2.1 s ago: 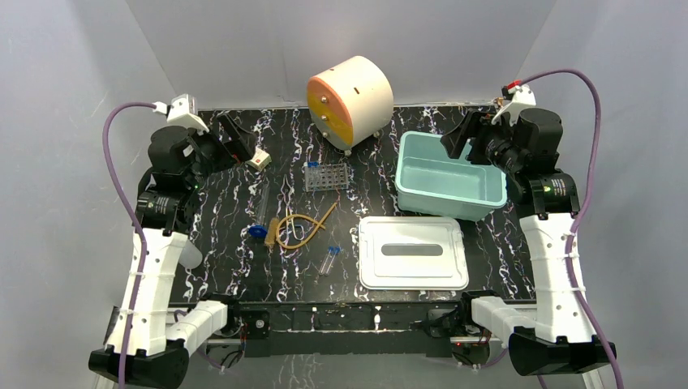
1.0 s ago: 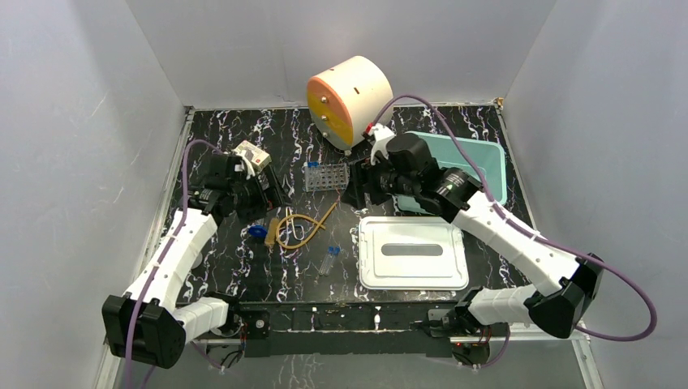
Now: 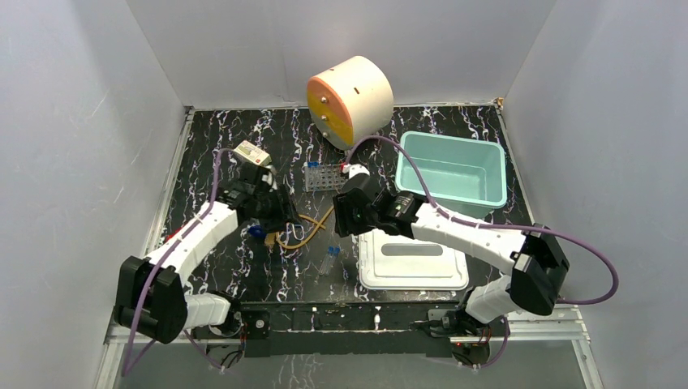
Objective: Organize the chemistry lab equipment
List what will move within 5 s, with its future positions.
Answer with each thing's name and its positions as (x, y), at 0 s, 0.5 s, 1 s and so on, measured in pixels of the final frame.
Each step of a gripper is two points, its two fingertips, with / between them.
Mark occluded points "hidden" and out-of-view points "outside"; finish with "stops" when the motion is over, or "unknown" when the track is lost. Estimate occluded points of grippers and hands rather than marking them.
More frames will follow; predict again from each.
blue-capped test tube: (328, 259) (328, 259) (328, 259) (328, 259) (328, 259) (326, 245) (323, 206) (332, 194) (331, 200) (332, 196) (334, 189)
robot's left gripper: (289, 229)/(302, 223) (325, 256)/(334, 256) (324, 258)/(329, 259) (322, 262)/(326, 263) (323, 263)/(326, 264) (322, 255)/(324, 255) (328, 203)/(329, 203) (333, 199)/(334, 200) (334, 203)/(335, 204) (333, 204)/(334, 205) (317, 193)/(337, 200)
robot's right gripper: (336, 228)/(353, 224) (350, 212)/(364, 212) (358, 212)/(370, 212) (359, 214)/(372, 214) (361, 215)/(373, 215) (357, 209)/(371, 211) (340, 179)/(353, 181) (333, 185)/(346, 188) (331, 189)/(339, 190) (329, 190)/(335, 191) (333, 181)/(336, 181)

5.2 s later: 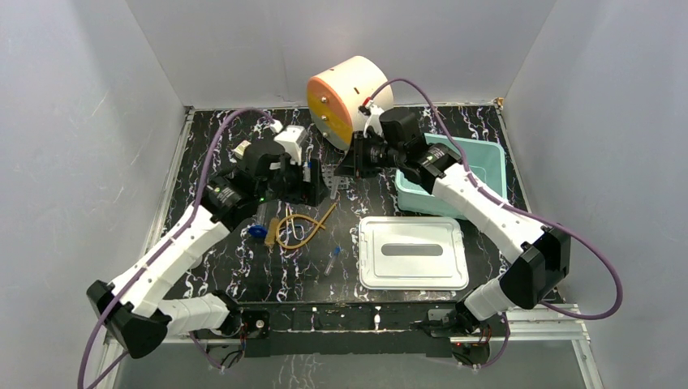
blue-capped test tube: (334, 186) (334, 170) (327, 168) (325, 164) (325, 165) (324, 166) (322, 169) stops
robot's left gripper: (305, 185)/(329, 190) (257, 176)/(286, 173) (258, 197)/(288, 191) (257, 203)/(282, 192) (260, 206)/(285, 195) stops
robot's right gripper: (336, 171)/(339, 171) (333, 159)/(336, 158) (325, 152)/(328, 151) (324, 150)/(327, 148) (325, 154)/(328, 152) (323, 151)/(325, 150) (322, 161)/(324, 159) (322, 160)/(325, 158) (322, 164)/(324, 162) stops

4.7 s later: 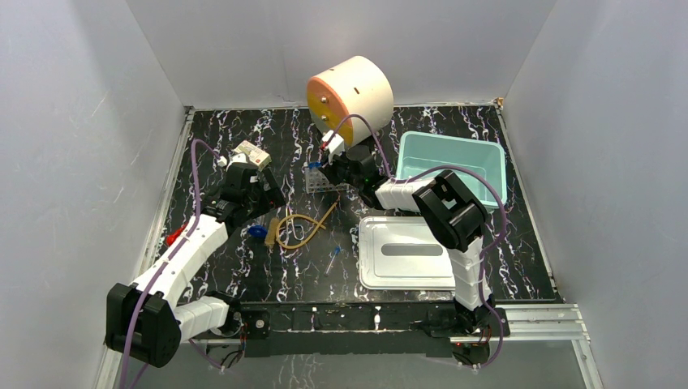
robot's left gripper: (257, 209)/(283, 198) (257, 209)/(283, 198) (257, 210)/(283, 198) (257, 210)/(283, 199) (269, 206)/(293, 197) (309, 223)/(329, 223) (323, 252)/(342, 255) (324, 270)/(333, 272) (327, 271)/(331, 272) (327, 261)/(329, 261) (330, 219)/(332, 219)
robot's right gripper: (319, 167)/(323, 163) (319, 166)/(322, 163) (320, 166)/(324, 162) (317, 170)/(326, 163) (328, 157)/(341, 153) (350, 165)/(365, 165) (377, 165)/(394, 166) (381, 172)/(398, 173) (380, 174)/(397, 176) (378, 176)/(395, 177) (360, 184)/(374, 184)

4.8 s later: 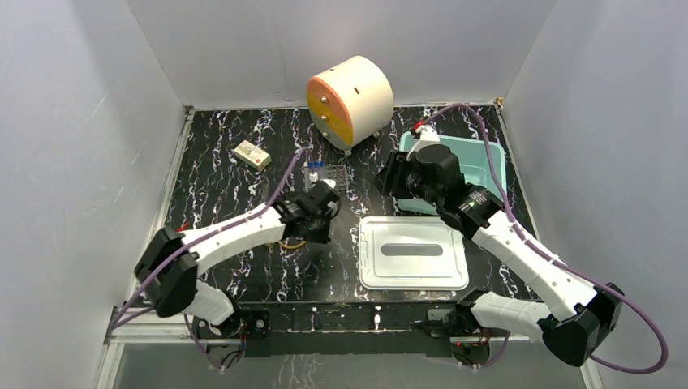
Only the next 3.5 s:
robot's left gripper: (326, 239)/(328, 240) (334, 214)/(336, 214) (338, 214)/(340, 214) (340, 215)/(342, 216) (339, 217)/(340, 217) (338, 217)/(340, 218) (328, 212)/(344, 219) (290, 194)/(316, 191)
robot's right gripper: (372, 179)/(388, 180) (350, 188)/(365, 187) (339, 194)/(354, 196) (339, 195)/(348, 196) (339, 194)/(345, 195) (340, 192)/(346, 193) (341, 194)/(344, 194) (350, 164)/(354, 163)

